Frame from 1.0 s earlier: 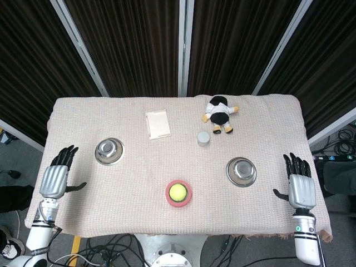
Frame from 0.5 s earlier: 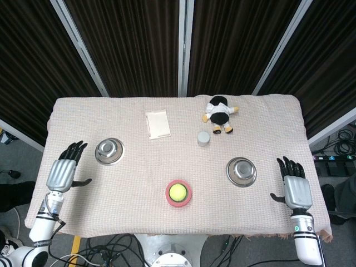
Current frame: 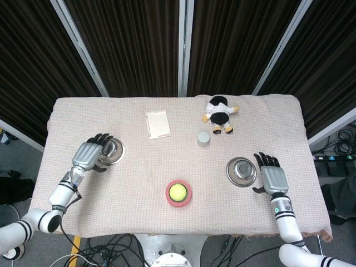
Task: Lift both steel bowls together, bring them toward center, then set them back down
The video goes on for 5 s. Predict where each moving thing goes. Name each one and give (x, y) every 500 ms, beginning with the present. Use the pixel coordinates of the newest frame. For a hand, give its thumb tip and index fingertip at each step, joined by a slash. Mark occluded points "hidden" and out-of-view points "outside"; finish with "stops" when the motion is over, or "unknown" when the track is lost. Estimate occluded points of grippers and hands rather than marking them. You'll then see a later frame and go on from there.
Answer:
steel bowl: (110, 151) (110, 151) (110, 151) (111, 150) (115, 145) (122, 145) (141, 145) (154, 146) (155, 144) (146, 141) (137, 140)
steel bowl: (241, 172) (241, 172) (241, 172) (241, 171) (241, 165) (237, 149) (218, 137) (186, 137) (166, 140) (170, 137) (185, 142)
left robot hand: (107, 169)/(113, 136) (109, 165)/(115, 133) (106, 165)/(114, 137) (108, 164)/(115, 137) (117, 160)/(119, 133) (127, 161)/(124, 129) (147, 164)/(140, 130) (160, 165)/(153, 129) (161, 162)/(155, 127) (154, 159)/(147, 124) (142, 158)/(137, 124)
right robot hand: (253, 189)/(254, 154) (245, 187)/(244, 153) (238, 186)/(235, 154) (235, 182)/(233, 154) (235, 176)/(233, 154) (228, 162)/(232, 135) (211, 151)/(217, 121) (185, 149)/(187, 120) (164, 149)/(162, 125) (168, 146)/(167, 122) (182, 153)/(182, 127)

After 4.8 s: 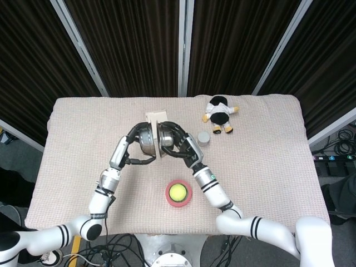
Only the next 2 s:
steel bowl: (148, 140) (120, 140) (106, 152) (103, 164) (108, 167)
steel bowl: (165, 139) (215, 146) (238, 173) (245, 183) (242, 182)
left robot hand: (155, 158)/(148, 123) (122, 158)/(121, 125) (100, 167)/(107, 138) (93, 177)/(106, 148) (94, 180)/(106, 148)
right robot hand: (162, 147)/(161, 123) (210, 161)/(212, 131) (232, 186)/(234, 160) (238, 195)/(242, 170) (239, 193)/(244, 161)

